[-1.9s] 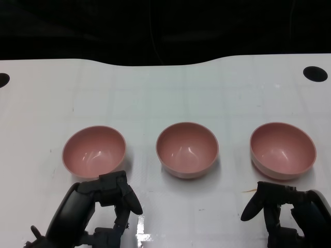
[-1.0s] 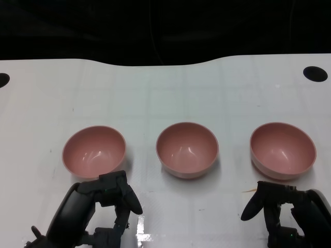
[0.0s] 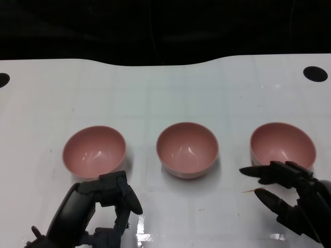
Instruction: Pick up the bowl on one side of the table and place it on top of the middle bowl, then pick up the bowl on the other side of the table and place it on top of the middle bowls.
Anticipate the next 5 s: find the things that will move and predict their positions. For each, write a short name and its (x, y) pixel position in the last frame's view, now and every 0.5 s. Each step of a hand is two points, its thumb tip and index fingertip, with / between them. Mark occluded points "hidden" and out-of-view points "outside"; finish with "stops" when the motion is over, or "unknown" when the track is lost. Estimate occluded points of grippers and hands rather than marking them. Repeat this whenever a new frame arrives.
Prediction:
pink bowl: (283, 151) (283, 151) (283, 151) (283, 151) (282, 147) (261, 115) (236, 110) (208, 123) (186, 135) (186, 139) (186, 140)
left robot hand: (127, 202)/(141, 213) (128, 202)/(142, 213) (129, 202)/(143, 213) (129, 202)/(143, 213) (129, 202)/(143, 213) (131, 202)/(145, 213) (132, 202)/(146, 214) stops
right robot hand: (254, 190)/(239, 170) (258, 189)/(255, 144) (261, 184)/(260, 133) (263, 188)/(259, 146) (261, 176)/(259, 153) (242, 147)/(241, 125) (223, 143)/(220, 121) (203, 155)/(196, 132) (187, 166)/(177, 143) (186, 172)/(175, 152) (188, 172)/(175, 145)

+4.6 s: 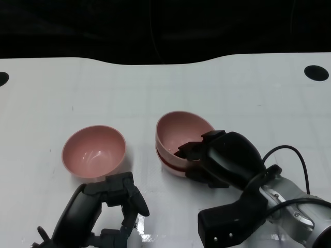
pink bowl: (94, 153) (94, 153) (94, 153) (94, 153) (94, 153) (94, 153) (94, 153) (94, 153) (95, 151) (102, 137) (124, 109)
left robot hand: (133, 204)/(148, 215) (133, 203)/(148, 215) (133, 202)/(147, 214) (137, 201)/(148, 202) (142, 201)/(148, 182) (138, 199)/(143, 164) (120, 193)/(129, 148) (105, 189)/(118, 141) (105, 188)/(117, 161) (116, 169)/(124, 145) (138, 145)/(145, 121)
right robot hand: (186, 173)/(175, 154) (189, 172)/(176, 142) (192, 171)/(177, 131) (209, 176)/(191, 143) (235, 185)/(213, 172) (253, 191)/(230, 194) (260, 191)/(237, 204) (265, 192)/(242, 212) (264, 192)/(240, 212) (263, 192)/(239, 213) (261, 192)/(237, 212)

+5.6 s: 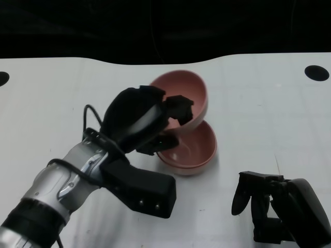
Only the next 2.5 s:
pink bowl: (176, 103) (180, 117) (183, 131) (185, 137) stops
left robot hand: (179, 142)/(189, 119) (181, 153)/(198, 123) (183, 165)/(206, 127) (173, 173)/(199, 140) (155, 178)/(181, 159) (137, 183)/(162, 177)

